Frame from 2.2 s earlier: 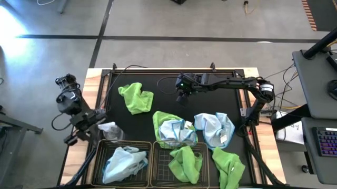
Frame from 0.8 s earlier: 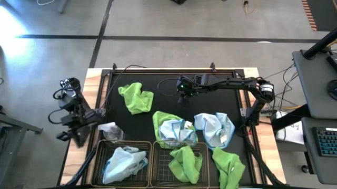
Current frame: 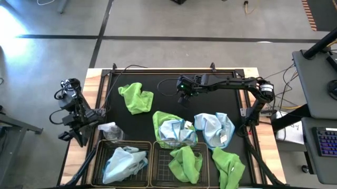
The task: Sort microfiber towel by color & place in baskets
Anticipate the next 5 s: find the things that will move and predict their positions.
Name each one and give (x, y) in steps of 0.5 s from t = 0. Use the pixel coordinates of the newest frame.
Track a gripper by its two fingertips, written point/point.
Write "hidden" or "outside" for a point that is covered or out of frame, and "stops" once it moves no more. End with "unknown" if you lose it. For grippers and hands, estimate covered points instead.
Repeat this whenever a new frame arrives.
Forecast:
left gripper: (82, 147)/(85, 146) (93, 138)/(96, 136) (108, 121)/(110, 117) (116, 100)/(116, 96) (115, 84)/(114, 81) (112, 77)/(110, 74) (112, 77)/(110, 74) (112, 77)/(110, 75) (112, 78)/(110, 75) (109, 90)/(110, 87) (109, 100)/(111, 96)

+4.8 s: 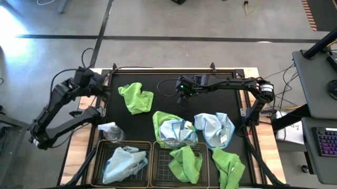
left gripper: (107, 99)/(110, 95) (111, 100)/(114, 97) (115, 99)/(118, 95) (121, 99)/(124, 95) (126, 99)/(130, 94) (130, 100)/(135, 94) (134, 102)/(139, 96) (136, 103)/(141, 97) (137, 103)/(141, 98) (136, 101)/(141, 96) (135, 97)/(140, 93)

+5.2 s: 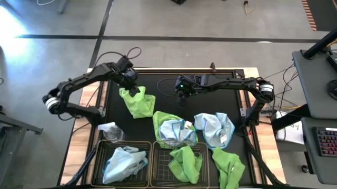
green microfiber towel: (138, 102) (138, 102) (138, 103) (137, 100) (134, 96) (131, 92) (131, 92) (129, 92) (130, 93) (134, 86) (134, 90)
left gripper: (134, 96)/(140, 92) (134, 101)/(140, 96) (138, 105)/(142, 98) (139, 104)/(142, 97) (136, 100)/(139, 94) (134, 96)/(136, 92) (133, 96)/(136, 92) (132, 95)/(134, 93) (133, 95)/(135, 93) (134, 89)/(136, 87) (129, 92)/(131, 90)

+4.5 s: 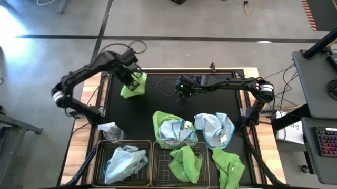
green microfiber towel: (134, 86) (134, 90) (137, 99) (138, 121) (138, 145) (148, 151) (157, 158) (162, 161) (165, 163) (168, 165) (168, 165)
left gripper: (134, 89)/(136, 87) (129, 92)/(131, 90) (127, 100)/(129, 99) (127, 123)/(129, 121) (131, 144)/(133, 143) (138, 150)/(141, 149) (146, 157)/(149, 155) (149, 160)/(153, 156) (147, 161)/(155, 155) (146, 162)/(156, 153) (139, 142)/(150, 133)

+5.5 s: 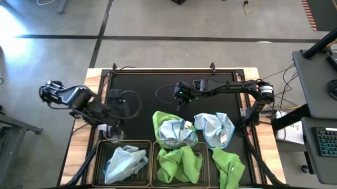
left gripper: (120, 131)/(127, 122) (124, 121)/(127, 110) (139, 118)/(140, 110) (147, 118)/(146, 110) (151, 120)/(150, 112) (152, 119)/(150, 112) (148, 113)/(146, 106) (142, 101)/(139, 94) (143, 99)/(140, 93) (143, 96)/(142, 91) (142, 93)/(141, 89)
right gripper: (183, 112)/(186, 108) (183, 113)/(186, 109) (187, 124)/(188, 117) (190, 130)/(190, 123) (193, 133)/(192, 125) stops

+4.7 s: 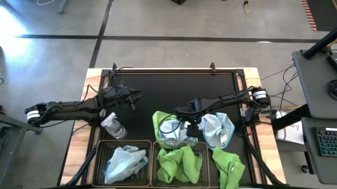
left gripper: (143, 96)/(142, 91) (142, 92)/(140, 88) (144, 92)/(142, 89) (147, 93)/(145, 89) (148, 93)/(146, 89) stops
right gripper: (193, 133)/(192, 125) (192, 133)/(191, 125) (191, 133)/(191, 126) (191, 132)/(191, 126) (192, 133)/(192, 126) (194, 133)/(194, 125) (200, 131)/(200, 123) (205, 131)/(206, 123) (207, 130)/(208, 123) (207, 127)/(206, 123) (205, 127)/(205, 124)

